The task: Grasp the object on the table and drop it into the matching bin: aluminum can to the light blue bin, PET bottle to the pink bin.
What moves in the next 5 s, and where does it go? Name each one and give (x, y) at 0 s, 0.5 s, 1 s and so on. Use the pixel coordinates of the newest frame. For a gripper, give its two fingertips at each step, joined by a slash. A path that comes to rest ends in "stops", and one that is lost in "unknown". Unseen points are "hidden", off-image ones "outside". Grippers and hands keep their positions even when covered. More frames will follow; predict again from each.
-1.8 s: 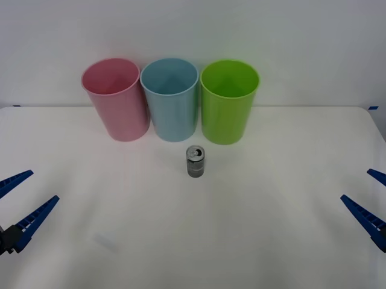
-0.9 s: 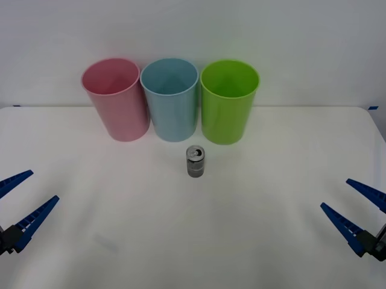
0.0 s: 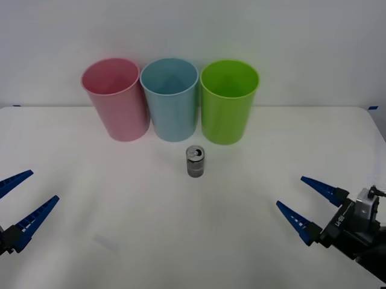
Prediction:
aluminum can: (195, 161) (195, 161) (195, 161) (195, 161) (195, 161) (195, 161) (195, 161) (195, 161) (193, 161) (198, 157) (207, 143)
robot's right gripper: (281, 201)/(304, 179) (256, 191)/(279, 170) (234, 181)/(258, 162) (213, 177)/(237, 157) (198, 176)/(221, 155) (183, 172)/(206, 152) (175, 169)/(199, 149) (177, 168)/(197, 151) (185, 159)/(188, 157) (187, 152)/(189, 150) (199, 138)/(200, 137)

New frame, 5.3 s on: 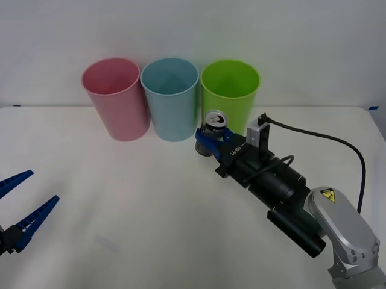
aluminum can: (211, 133) (218, 106) (207, 80) (193, 58) (179, 49) (167, 40) (167, 39) hidden hidden hidden hidden
robot's right gripper: (201, 125)/(203, 124) (207, 97)/(209, 96) (202, 67)/(204, 66) (179, 47)/(182, 46) (162, 37)/(164, 37) (158, 33)/(161, 33) (151, 35)/(170, 31) (146, 40)/(182, 32) (163, 63)/(197, 48) (200, 104)/(232, 82) (240, 141)/(269, 114)

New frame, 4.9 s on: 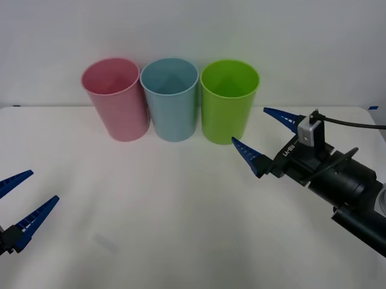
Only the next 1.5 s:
robot's right gripper: (235, 137)/(265, 111) (268, 169)/(295, 139) (297, 201)/(323, 168) (314, 220)/(337, 185)

